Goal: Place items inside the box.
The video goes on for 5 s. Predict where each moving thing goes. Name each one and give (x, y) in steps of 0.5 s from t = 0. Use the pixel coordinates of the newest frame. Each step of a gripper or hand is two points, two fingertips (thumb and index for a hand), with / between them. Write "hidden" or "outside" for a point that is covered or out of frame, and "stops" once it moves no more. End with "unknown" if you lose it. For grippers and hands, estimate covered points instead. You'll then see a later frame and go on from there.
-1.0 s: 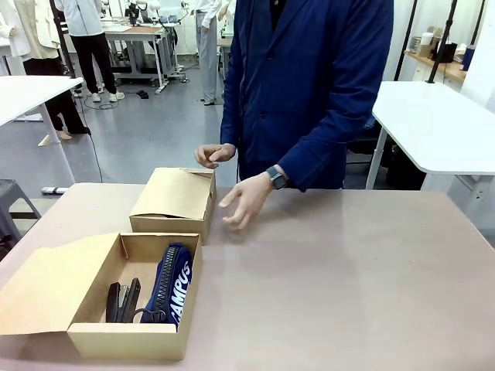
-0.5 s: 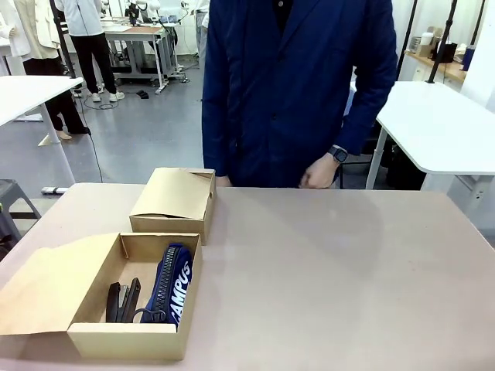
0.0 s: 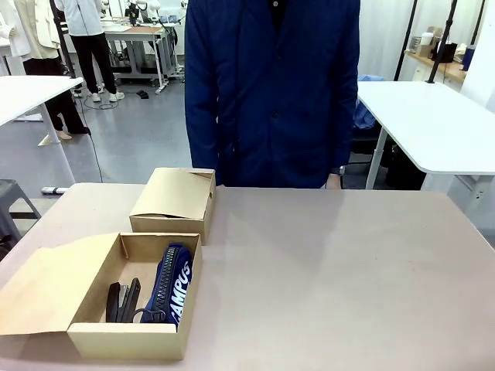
large cardboard box with hinged lid: (107, 294) (107, 294) (107, 294) (107, 294) (107, 294) (107, 294) (109, 294) (112, 290) (122, 284) (144, 278) (152, 292)
black stapler: (122, 305) (122, 305) (122, 305) (122, 305) (122, 305) (122, 305) (127, 305) (134, 305) (140, 306) (140, 306) hidden
blue zippered pencil case: (169, 289) (169, 289) (169, 289) (169, 289) (169, 289) (169, 289) (173, 290) (179, 291) (184, 293) (184, 293) hidden
human hand on the left: (224, 205)/(216, 216) outside outside (233, 200)/(226, 211) (244, 199)/(238, 209) stops
human hand on the right: (326, 199)/(329, 209) (328, 202)/(331, 213) (327, 202)/(330, 213) (329, 201)/(332, 211) (335, 200)/(337, 211) stops
robot's left gripper: outside outside/(2, 254) outside/(10, 261) outside/(16, 277) outside/(27, 290) outside/(20, 288) outside/(25, 287) (26, 291)/(51, 255) (32, 261)/(54, 223) (115, 247)/(134, 212) (161, 264)/(177, 229)

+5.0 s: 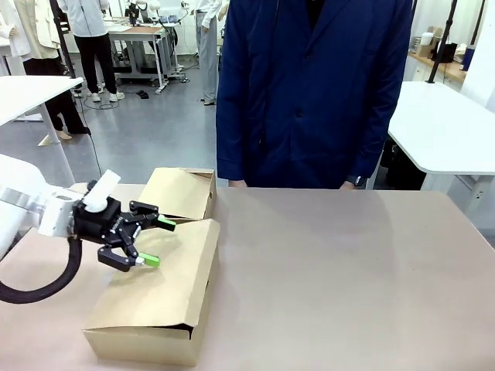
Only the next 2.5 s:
robot's left gripper: (161, 264)/(177, 229) (169, 278)/(184, 244) (112, 252)/(137, 222) (47, 208)/(68, 206) (77, 211)/(93, 236) (76, 211)/(93, 232)

